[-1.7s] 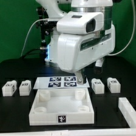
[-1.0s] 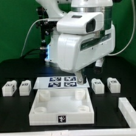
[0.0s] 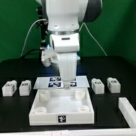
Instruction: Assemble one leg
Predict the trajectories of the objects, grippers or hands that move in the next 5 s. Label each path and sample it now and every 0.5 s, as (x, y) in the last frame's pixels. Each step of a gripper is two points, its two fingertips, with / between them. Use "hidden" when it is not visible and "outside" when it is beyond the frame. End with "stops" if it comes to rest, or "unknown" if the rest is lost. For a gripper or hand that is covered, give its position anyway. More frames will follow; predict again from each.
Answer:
white square tabletop: (62, 107) (63, 107) (63, 107) (64, 107) (66, 109) (69, 110) (82, 115) (95, 117) (97, 118) stops
gripper: (67, 88)/(64, 79) (65, 97)/(64, 87) (63, 97)/(62, 90) (62, 94)/(62, 93) (62, 94)/(62, 93) (64, 95)/(64, 94) (79, 98)/(79, 97) (91, 103)/(91, 102) (92, 105)/(91, 104) (93, 109)/(90, 100) (93, 110)/(89, 99)

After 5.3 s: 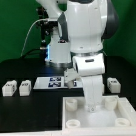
white table leg with tags: (114, 85) (114, 85) (114, 85) (114, 85) (114, 85) (114, 85) (114, 85) (114, 85) (116, 85) (115, 82) (115, 79)
gripper: (92, 110)/(89, 99) (98, 93)/(102, 84) (107, 85)/(120, 79) (110, 83)/(130, 79) (110, 81)/(130, 78) (111, 80)/(130, 77) (111, 81)/(130, 80) (108, 84)/(127, 83) (112, 84)/(123, 83) (113, 84)/(121, 83) (113, 84)/(121, 83)

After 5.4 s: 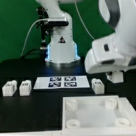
white table leg with tags: (114, 76) (114, 72) (113, 72) (113, 72) (125, 86) (126, 98) (126, 104) (125, 108) (124, 108) (124, 109) (125, 109)
gripper: (111, 73)/(120, 72) (107, 63)/(117, 62) (102, 62)/(113, 60) (106, 65)/(118, 63) (115, 76)/(128, 74) (119, 91)/(131, 88) (117, 96)/(129, 94) (115, 100)/(127, 98) (115, 101)/(127, 99) (109, 102)/(133, 98) (107, 103)/(135, 98)

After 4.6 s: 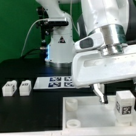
gripper: (109, 103)/(134, 98) (107, 103)/(135, 98) (108, 99)/(135, 94) (107, 99)/(135, 92) (108, 99)/outside (106, 102)/(135, 97) (109, 102)/outside (117, 100)/(131, 101) (122, 98)/(131, 102) (124, 98)/(130, 104) (119, 96)/(135, 107)

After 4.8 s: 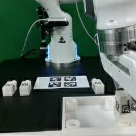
gripper: (122, 96)/(133, 106) (115, 98)/outside (110, 103)/outside (116, 104)/(135, 103) (118, 103)/(131, 106) (123, 101)/(128, 107) (121, 100)/outside (115, 102)/outside (113, 105)/outside (119, 103)/(132, 106) (119, 103)/(125, 108)

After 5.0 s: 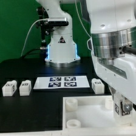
gripper: (119, 103)/(125, 108) (118, 101)/(128, 112) (112, 100)/outside (113, 104)/outside (118, 106)/outside (118, 106)/(132, 107) (115, 104)/(127, 108) (116, 102)/(121, 108) (117, 101)/(119, 107) (111, 101)/(131, 112) (110, 104)/outside

